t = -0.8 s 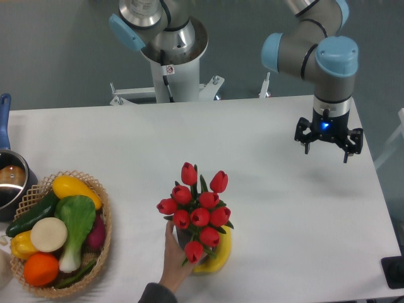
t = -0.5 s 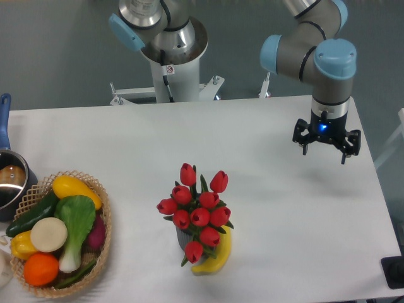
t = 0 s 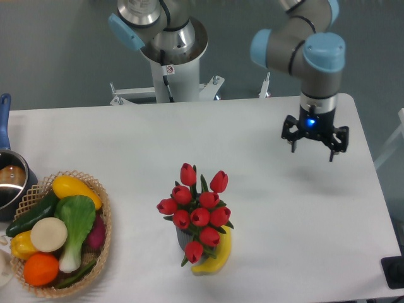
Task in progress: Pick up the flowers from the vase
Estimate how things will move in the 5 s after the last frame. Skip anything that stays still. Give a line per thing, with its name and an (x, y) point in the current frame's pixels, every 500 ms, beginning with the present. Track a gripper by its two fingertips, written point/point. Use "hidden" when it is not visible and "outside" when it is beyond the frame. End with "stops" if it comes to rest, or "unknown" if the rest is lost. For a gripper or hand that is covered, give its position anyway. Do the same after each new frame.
red tulip bouquet: (196, 211) (196, 211) (196, 211) (196, 211) (191, 213) (189, 214) (187, 201) (201, 176) (237, 154) (272, 133) (302, 131)
gripper: (328, 157)/(294, 149) (288, 161)/(252, 152) (246, 183)/(210, 165) (231, 212)/(197, 189) (211, 218)/(182, 196) (196, 209)/(196, 209) (196, 197)/(196, 197) (196, 173)/(196, 173) (220, 155)/(220, 155) (237, 137)/(237, 137) (315, 128)/(315, 128)

